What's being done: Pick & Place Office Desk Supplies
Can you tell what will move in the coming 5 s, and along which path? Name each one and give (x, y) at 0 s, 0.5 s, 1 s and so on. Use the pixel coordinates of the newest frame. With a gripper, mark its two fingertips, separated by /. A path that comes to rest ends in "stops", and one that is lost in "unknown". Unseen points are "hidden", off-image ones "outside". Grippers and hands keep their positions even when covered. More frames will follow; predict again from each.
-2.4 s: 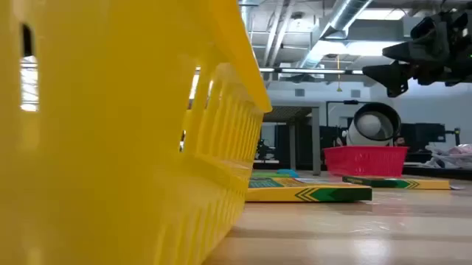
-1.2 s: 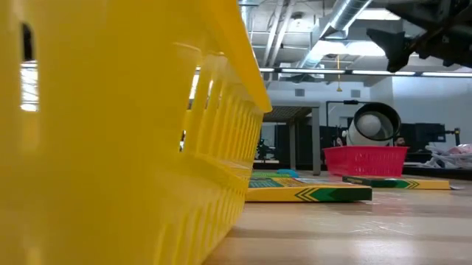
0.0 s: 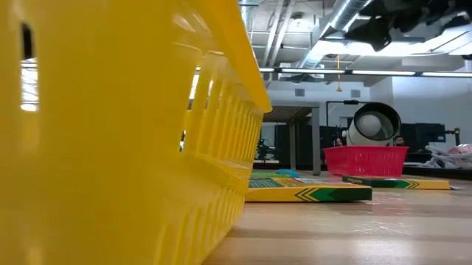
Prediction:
right gripper: (359, 12)/(344, 36) (392, 93)/(389, 99) (459, 117)/(447, 120) (471, 134)/(471, 135) outside outside outside outside outside outside outside

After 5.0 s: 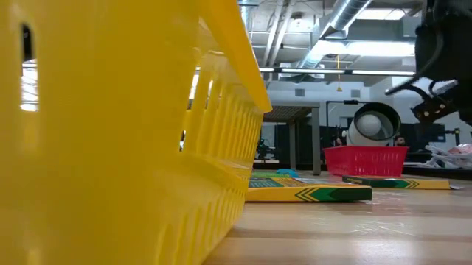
right gripper: outside outside outside (471, 174)/(458, 173) (471, 158)/(458, 158) (471, 156)/(462, 156) (471, 178)/(466, 178) (469, 179)/(456, 178) (465, 180)/(454, 179) (466, 182)/(458, 181) (469, 179)/(463, 177)

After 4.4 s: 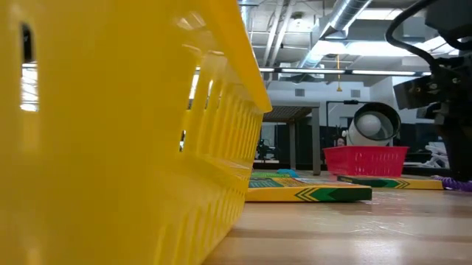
purple coil keychain: (457, 183) (460, 183) (452, 165) (409, 110) (363, 61) (307, 37) (252, 12) (226, 38) (209, 77) (238, 142) (287, 147)
yellow plastic basket: (122, 127) (122, 127) (122, 127) (122, 127) (122, 127) (122, 127) (122, 127) (124, 127) (128, 127) (163, 125) (218, 139)
right gripper: (464, 181)/(456, 180) (471, 184)/(466, 183) (458, 158)/(449, 157) (417, 104)/(404, 97) (372, 57)/(356, 45) (308, 34)/(295, 26) (243, 11)/(234, 7) (225, 35)/(215, 31) (218, 70)/(206, 66) (249, 127)/(236, 122) (294, 133)/(281, 130)

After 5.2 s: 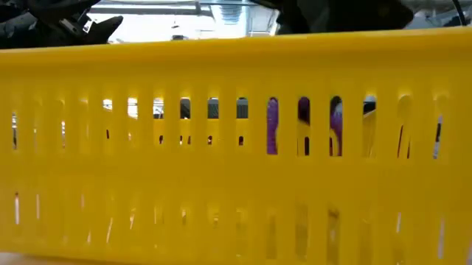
purple coil keychain: (304, 129) (280, 180) (274, 232) stops
right gripper: (310, 118)/(296, 116) (328, 110)/(254, 99) (304, 72)/(240, 60) (319, 21)/(263, 25) (329, 17)/(282, 25) (336, 46)/(298, 49) (344, 75)/(314, 73) (343, 129)/(313, 124) (343, 151)/(313, 147) (347, 155)/(321, 151) (342, 161)/(323, 159)
left gripper: (103, 0)/(122, 18) (103, 0)/(122, 18) (103, 0)/(122, 18) (103, 0)/(122, 17) (119, 22)/(138, 34) (147, 59)/(163, 64) (175, 96)/(188, 93) (181, 114)/(203, 109) stops

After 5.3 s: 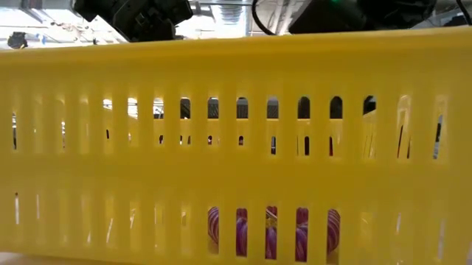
right gripper: (339, 166)/(324, 163) (332, 168)/(319, 166) (329, 168)/(316, 166) (345, 115)/(334, 113) (360, 62)/(353, 61) (376, 9)/(371, 9) (377, 13)/(372, 14) (387, 46)/(380, 44) (428, 103)/(414, 102) (420, 144)/(406, 141) (408, 153)/(394, 151)
left gripper: (180, 114)/(202, 109) (180, 114)/(202, 109) (180, 114)/(202, 109) (186, 86)/(202, 87) (191, 59)/(202, 64) (197, 31)/(202, 42) (164, 9)/(176, 18) (150, 0)/(164, 11) stops

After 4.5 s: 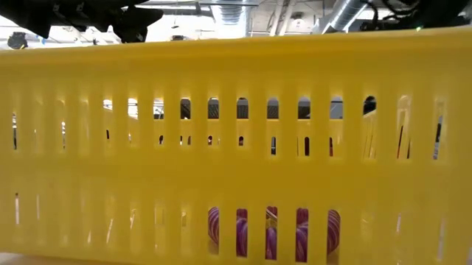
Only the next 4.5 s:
right gripper: (420, 144)/(406, 141) (408, 153)/(394, 151) (396, 163)/(382, 161) (383, 173)/(370, 171) (370, 160)/(361, 158) (350, 114)/(343, 112) (311, 59)/(305, 57) (286, 65)/(280, 63) (281, 77)/(275, 76) (277, 90)/(271, 88)
left gripper: (150, 0)/(164, 12) (150, 0)/(163, 14) (150, 1)/(163, 16) (150, 1)/(162, 18) (150, 3)/(162, 19) (150, 3)/(162, 19) (149, 5)/(161, 22) (147, 12)/(159, 28) (149, 20)/(159, 35) (150, 28)/(159, 43)

